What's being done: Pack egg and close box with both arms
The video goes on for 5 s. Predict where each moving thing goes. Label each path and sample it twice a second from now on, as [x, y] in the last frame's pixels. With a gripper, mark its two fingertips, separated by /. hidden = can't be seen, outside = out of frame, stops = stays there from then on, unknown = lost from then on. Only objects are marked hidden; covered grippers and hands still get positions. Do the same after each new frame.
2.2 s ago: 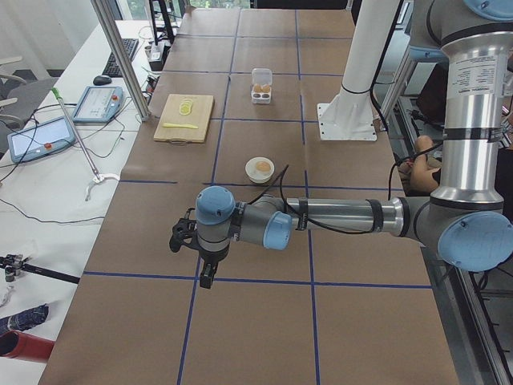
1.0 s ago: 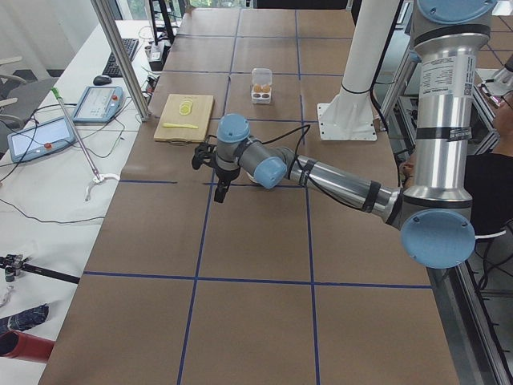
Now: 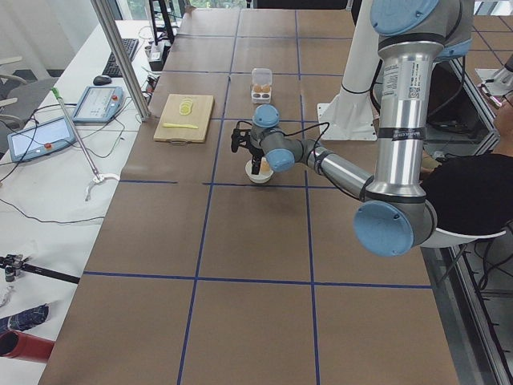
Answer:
brown egg: [263, 167] [263, 167] [263, 167] [263, 167] [262, 167] [262, 167] [261, 167] [259, 162] [257, 157] hidden hidden
robot's left gripper: [254, 173]/[256, 155] [255, 173]/[257, 157] [257, 175]/[259, 160] [258, 176]/[261, 161] [259, 177]/[262, 163] [262, 177]/[264, 163] [262, 177]/[264, 165] [262, 173]/[263, 164] [258, 163]/[260, 154] [249, 126]/[250, 117] [255, 99]/[257, 90]

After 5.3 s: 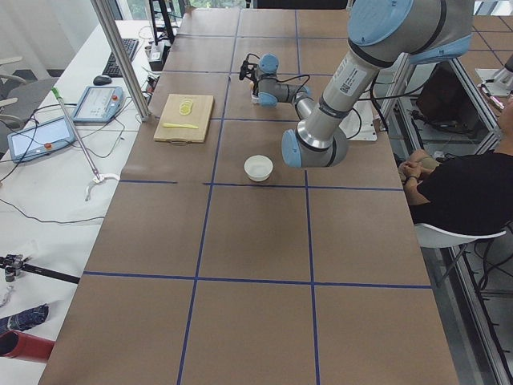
robot's left gripper: [255, 93]/[257, 85] [258, 94]/[261, 86] [260, 95]/[262, 83] [251, 96]/[254, 79] [243, 105]/[246, 87] [224, 114]/[229, 96] [206, 129]/[214, 112] [203, 141]/[212, 125] [201, 163]/[211, 146] [189, 199]/[202, 181] [176, 239]/[192, 218]
robot's right gripper: [249, 11]/[250, 6] [250, 11]/[251, 6] [250, 11]/[251, 6] [248, 12]/[250, 7] [247, 34]/[249, 29] [253, 61]/[255, 58] [263, 75]/[263, 75] [266, 90]/[266, 90] [263, 93]/[263, 92] [244, 68]/[245, 61] [243, 32]/[240, 22]

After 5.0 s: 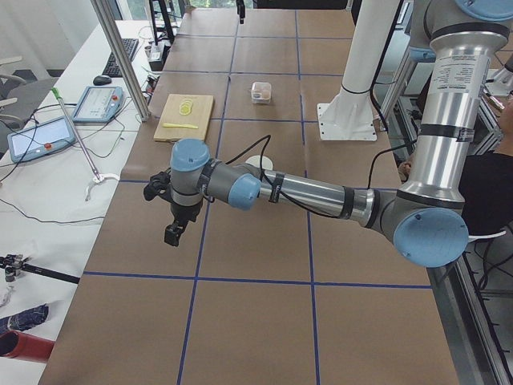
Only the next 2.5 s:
robot's left gripper: [176, 243]/[192, 221] [192, 276]/[206, 250] [208, 282]/[219, 254] [216, 279]/[224, 251] [222, 285]/[229, 256] [222, 285]/[229, 257]
robot's right gripper: [243, 28]/[241, 19] [252, 8]/[250, 1] [255, 7]/[254, 0] stops

